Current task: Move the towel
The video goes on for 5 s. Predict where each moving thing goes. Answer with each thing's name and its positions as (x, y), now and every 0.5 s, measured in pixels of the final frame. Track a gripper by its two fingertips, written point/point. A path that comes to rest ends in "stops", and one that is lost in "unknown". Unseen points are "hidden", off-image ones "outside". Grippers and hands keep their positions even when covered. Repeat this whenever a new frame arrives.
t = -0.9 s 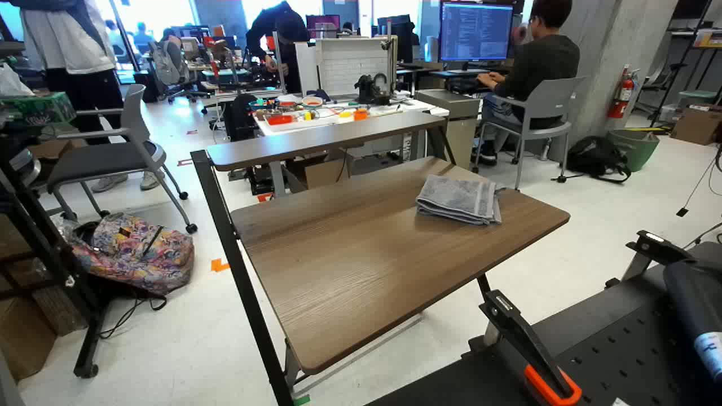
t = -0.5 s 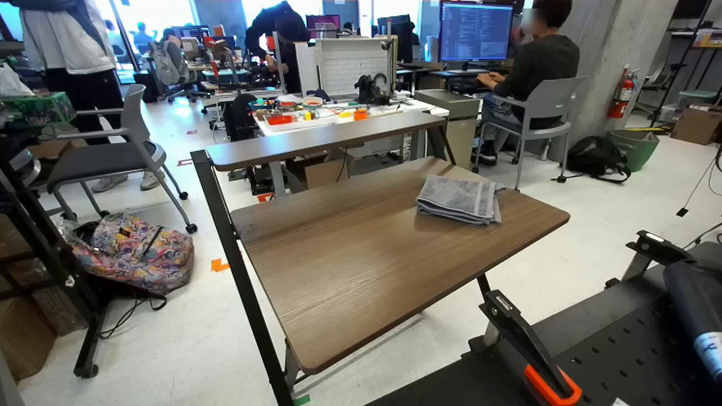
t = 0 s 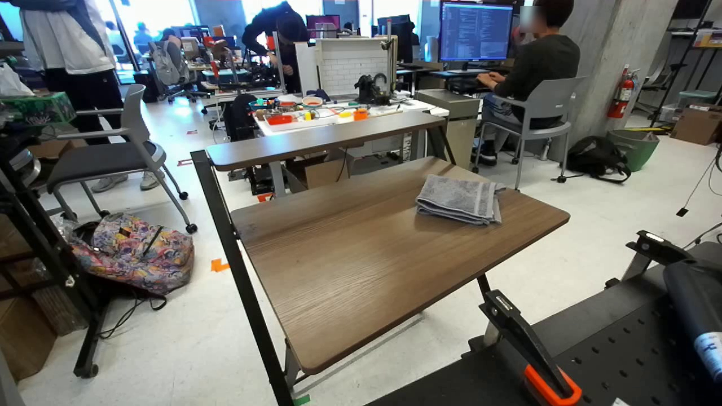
folded gray towel: (459, 200) (459, 200) (459, 200) (459, 200) (459, 200) (459, 200) (459, 200) (453, 203) (442, 208) (431, 214) (397, 235)
gripper: outside outside (527, 60)/(465, 50) (504, 122)/(456, 116) (501, 149)/(458, 146) (500, 147)/(457, 144) (493, 174)/(452, 171) (484, 194)/(445, 193) (477, 206)/(438, 207) (453, 219)/(413, 223) (423, 242)/(381, 250)

